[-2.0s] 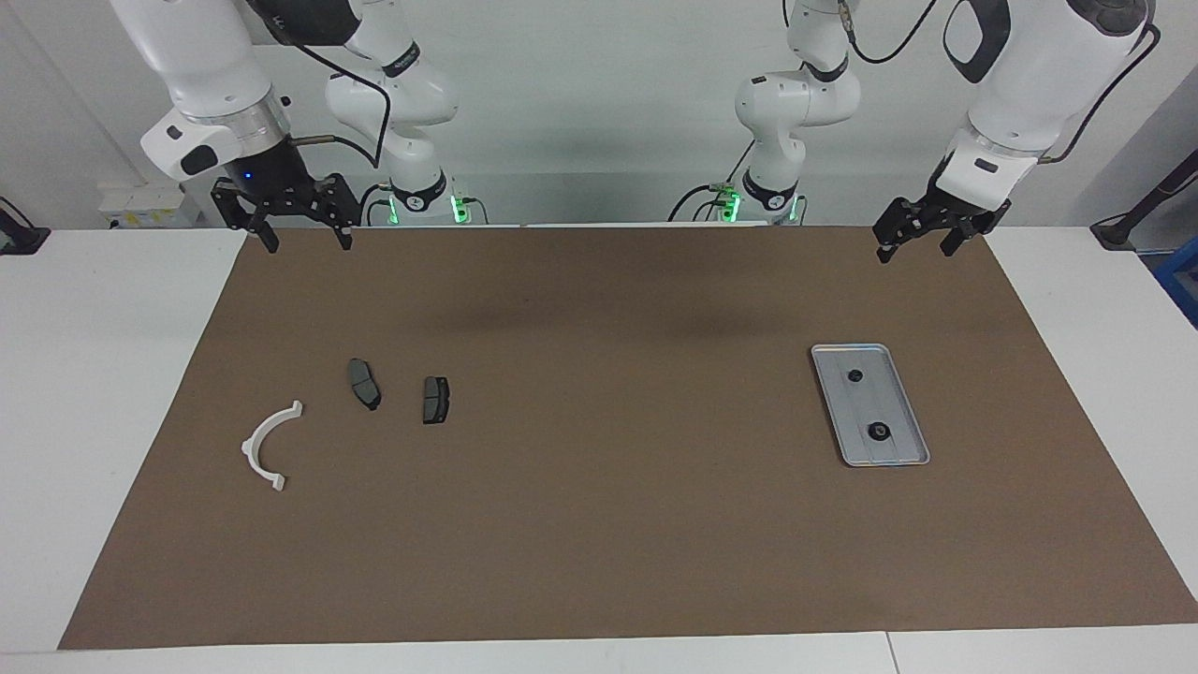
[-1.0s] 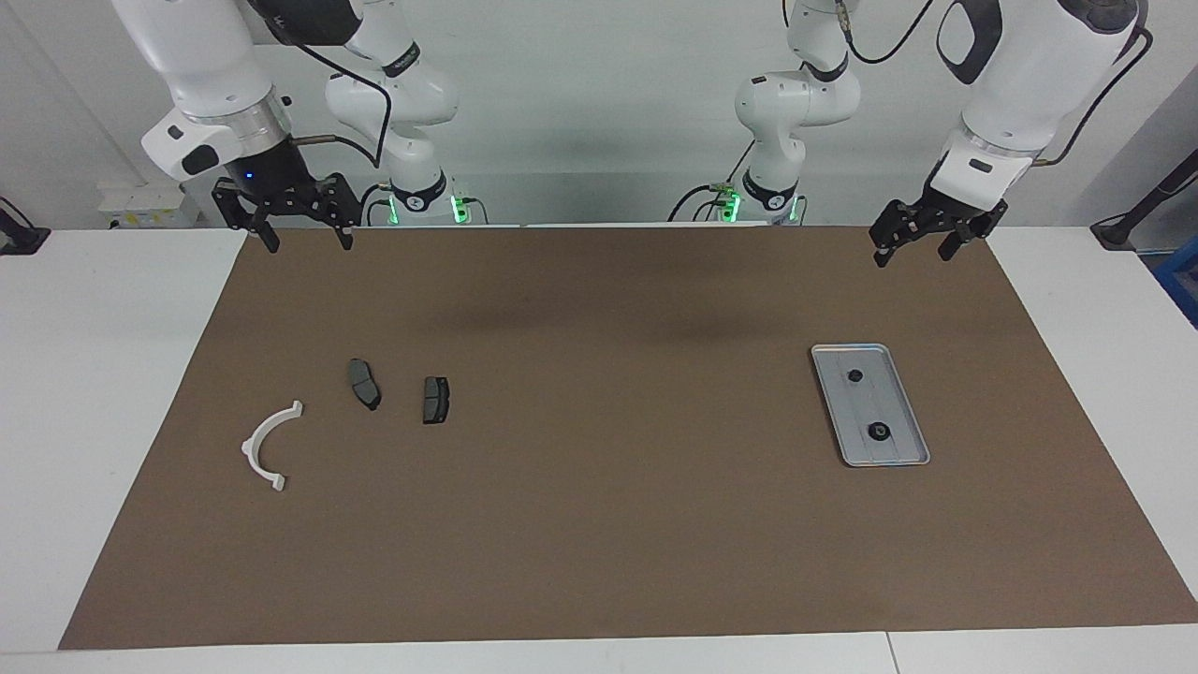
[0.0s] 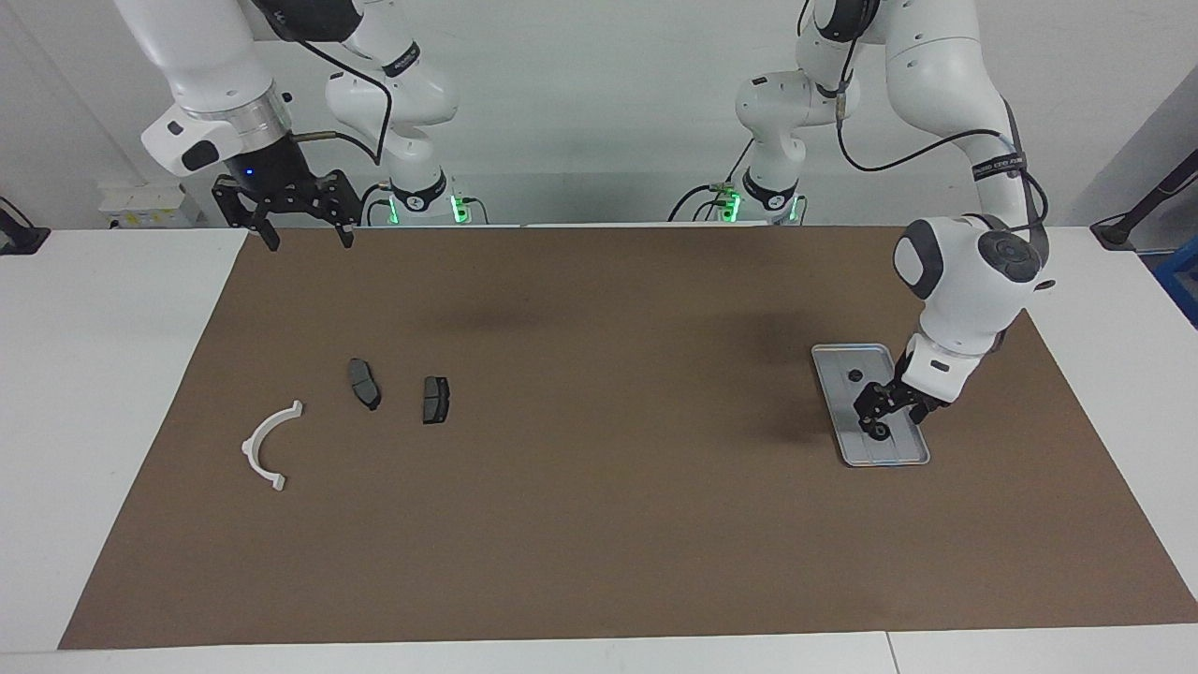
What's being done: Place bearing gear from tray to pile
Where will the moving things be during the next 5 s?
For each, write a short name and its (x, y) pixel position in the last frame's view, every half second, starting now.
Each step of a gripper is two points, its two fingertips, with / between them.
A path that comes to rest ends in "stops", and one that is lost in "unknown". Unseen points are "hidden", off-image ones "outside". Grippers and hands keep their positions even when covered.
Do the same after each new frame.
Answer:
large black bearing gear: (878, 431) (878, 431) (878, 431) (878, 431) (878, 431) (864, 431) (700, 397) (662, 390) (666, 385) stops
robot's left gripper: (868, 428)/(915, 419) (881, 430)/(921, 423) (868, 431)/(906, 425) (866, 432)/(899, 427) (867, 432)/(893, 428) (859, 433)/(876, 428) (689, 403)/(705, 395) (659, 395)/(673, 385) (660, 394)/(689, 372) (742, 368)/(786, 351) (838, 379)/(887, 375)
robot's right gripper: (277, 245)/(345, 243) (279, 242)/(348, 239) (288, 242)/(357, 238) (288, 241)/(357, 237) (288, 241)/(357, 237) (288, 241)/(357, 237) (288, 241)/(357, 237) (288, 241)/(357, 237) (288, 242)/(357, 237) (323, 243)/(390, 240) (472, 274)/(530, 279)

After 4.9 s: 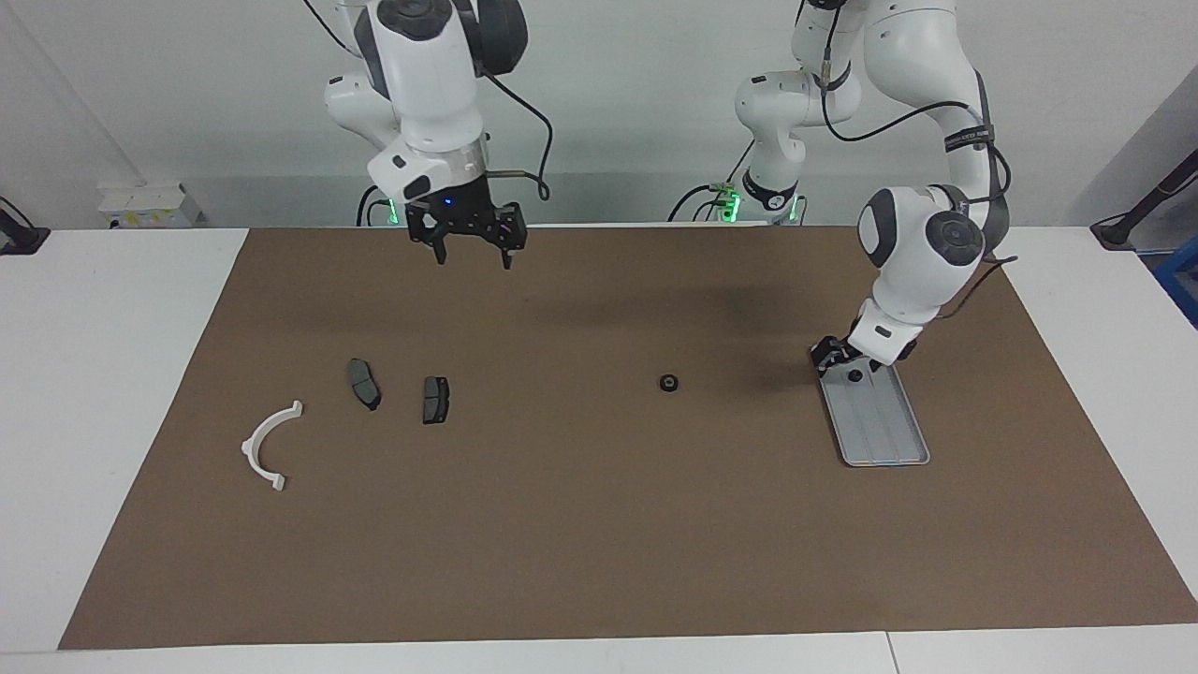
large black bearing gear: (668, 382) (668, 382) (668, 382) (668, 382) (668, 382) (668, 382) (669, 382) (673, 385) (630, 382) (468, 397) (358, 443)
small black bearing gear: (854, 374) (854, 374) (854, 374) (853, 375) (856, 376) (875, 368) (885, 344) (885, 332) (883, 334) (768, 350) (665, 378)
robot's left gripper: (823, 374)/(872, 369) (846, 391)/(887, 391) (835, 386)/(873, 385) (835, 381)/(869, 379) (846, 380)/(858, 379) (875, 373)/(887, 371) (884, 344)/(896, 341) (884, 328)/(896, 326) (886, 333)/(898, 330) (776, 351)/(788, 348) (643, 393)/(654, 388)
robot's right gripper: (444, 261)/(504, 265) (554, 320)/(607, 330) (619, 354)/(669, 369) (638, 366)/(687, 379) (646, 368)/(693, 381) (649, 377)/(696, 389) (656, 385)/(695, 394) (667, 389)/(687, 393) (633, 391)/(652, 396) (434, 372)/(460, 371) (341, 457)/(364, 455)

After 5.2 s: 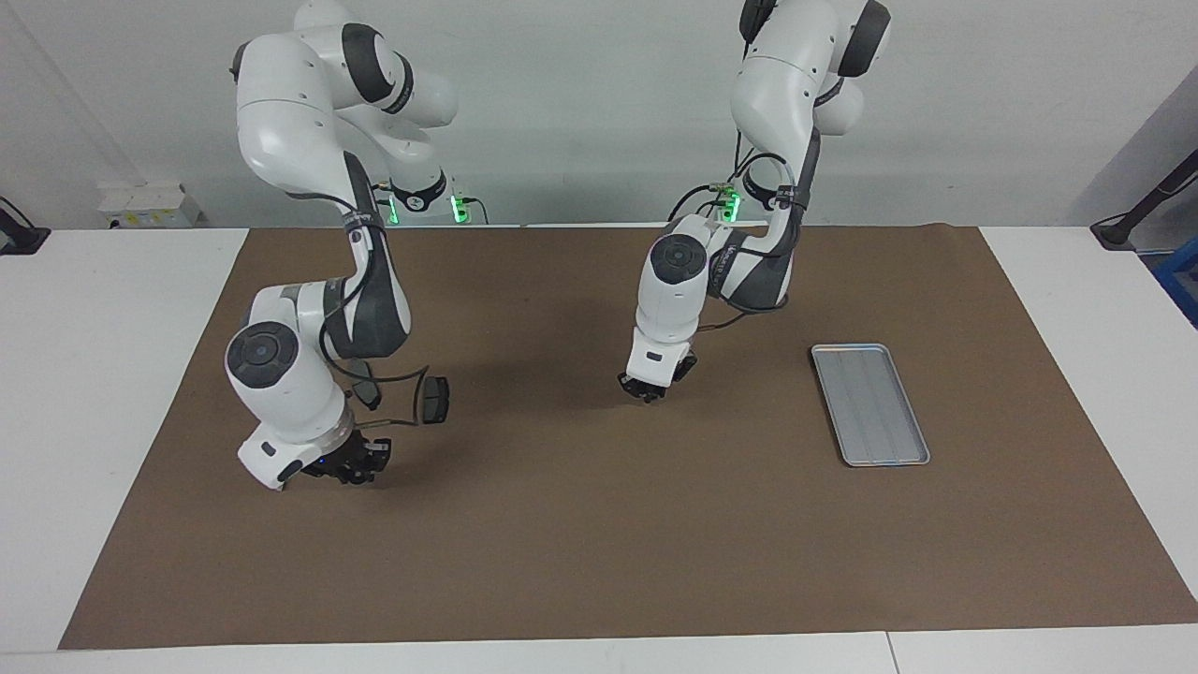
small black bearing gear: (646, 397) (646, 399) (650, 395) (650, 395) (650, 395) (650, 395) (650, 395) (650, 395) (650, 395) (574, 408) (426, 469)
robot's left gripper: (647, 401)/(658, 396) (645, 403)/(658, 398) (738, 393)/(783, 370) (865, 286)/(917, 268) (858, 277)/(910, 260) (863, 262)/(916, 249) (872, 275)/(927, 263) (873, 276)/(928, 267) (875, 272)/(931, 262) stops
robot's right gripper: (346, 478)/(368, 476) (352, 494)/(373, 492) (367, 456)/(422, 455) (554, 367)/(607, 384) (626, 368)/(675, 382) (624, 385)/(672, 398) (625, 387)/(669, 399) (638, 395)/(663, 401) (644, 397)/(656, 400) (561, 408)/(576, 411) (414, 471)/(430, 469)

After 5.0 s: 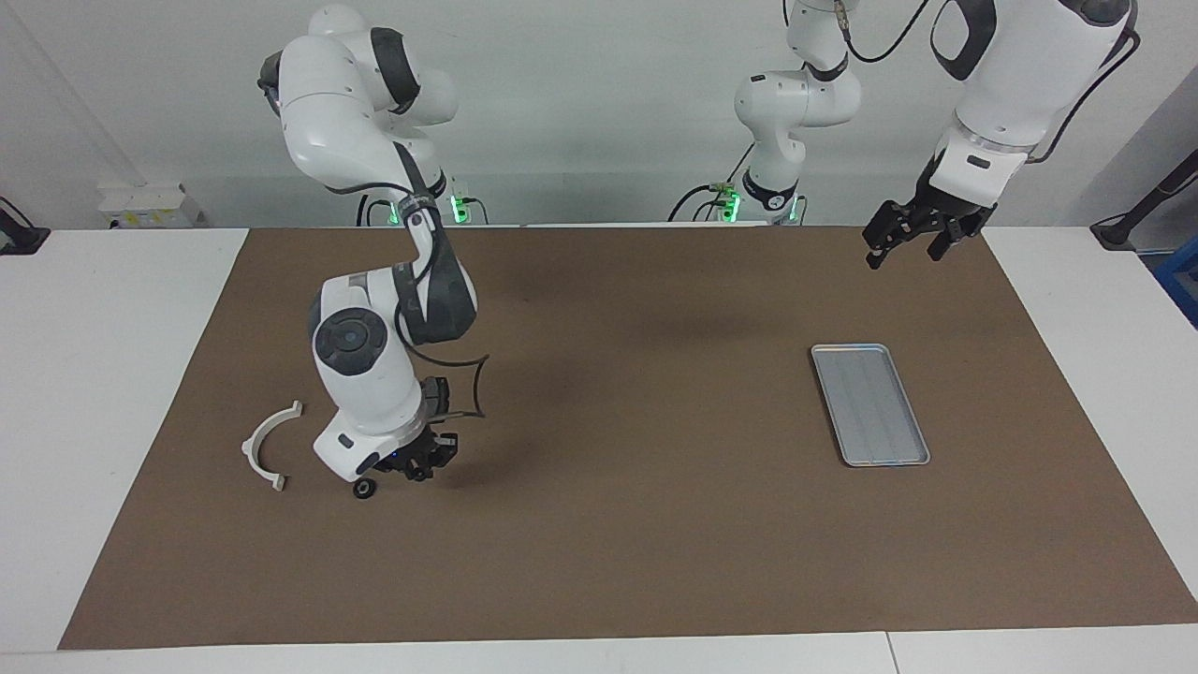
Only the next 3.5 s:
robot's right gripper: (411, 475)/(427, 473) (404, 493)/(419, 491) (394, 493)/(431, 488) (381, 491)/(437, 484) (357, 477)/(418, 469) (290, 356)/(358, 351) (278, 232)/(347, 229) (281, 239)/(349, 236)

